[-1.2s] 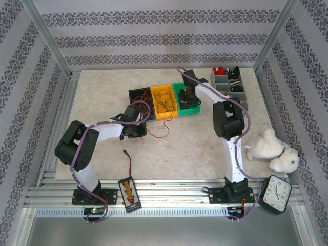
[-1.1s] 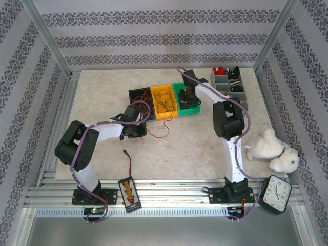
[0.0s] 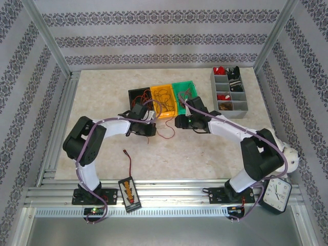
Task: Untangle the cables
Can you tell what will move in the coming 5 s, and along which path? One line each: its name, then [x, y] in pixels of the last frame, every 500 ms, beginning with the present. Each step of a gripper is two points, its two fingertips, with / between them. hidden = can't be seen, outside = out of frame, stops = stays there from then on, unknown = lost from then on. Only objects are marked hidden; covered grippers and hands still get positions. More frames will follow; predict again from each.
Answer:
thin red cable: [162, 131] [163, 132] [164, 134] [164, 136] [164, 140] [164, 143] [164, 143] [164, 143] [167, 137] [175, 114] [180, 103]
robot's left gripper: [155, 133]/[155, 133] [160, 139]/[166, 140] [146, 130]/[154, 130] [144, 141]/[152, 141] [148, 142]/[155, 142] [148, 141]/[156, 140] [138, 127]/[148, 125] [135, 130]/[145, 127] stops
robot's right gripper: [177, 122]/[183, 123] [171, 130]/[178, 130] [168, 128]/[176, 127] [166, 128]/[174, 126] [156, 137]/[163, 134] [158, 139]/[166, 135] [158, 139]/[169, 133] [150, 148]/[161, 140] [156, 142]/[157, 141] [157, 114]/[157, 113] [166, 83]/[166, 83]

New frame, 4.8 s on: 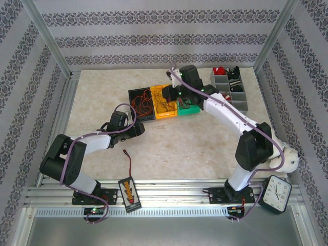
thin red cable: [178, 104] [182, 103] [186, 103] [186, 103] [186, 102] [186, 100] stops
robot's left gripper: [133, 132]/[143, 128] [133, 132]/[143, 128] [133, 132]/[143, 129] [133, 132]/[143, 128] [133, 132]/[144, 128] [132, 131]/[143, 128] [92, 120]/[111, 114] [98, 119]/[116, 120] [98, 112]/[116, 112] [93, 117]/[110, 116] [93, 116]/[111, 115]
robot's right gripper: [162, 93]/[162, 93] [173, 82]/[173, 83] [183, 90]/[184, 90] [183, 97]/[185, 97] [180, 90]/[187, 91] [183, 85]/[192, 86] [206, 107]/[226, 109] [217, 114]/[235, 116] [213, 111]/[230, 112] stops

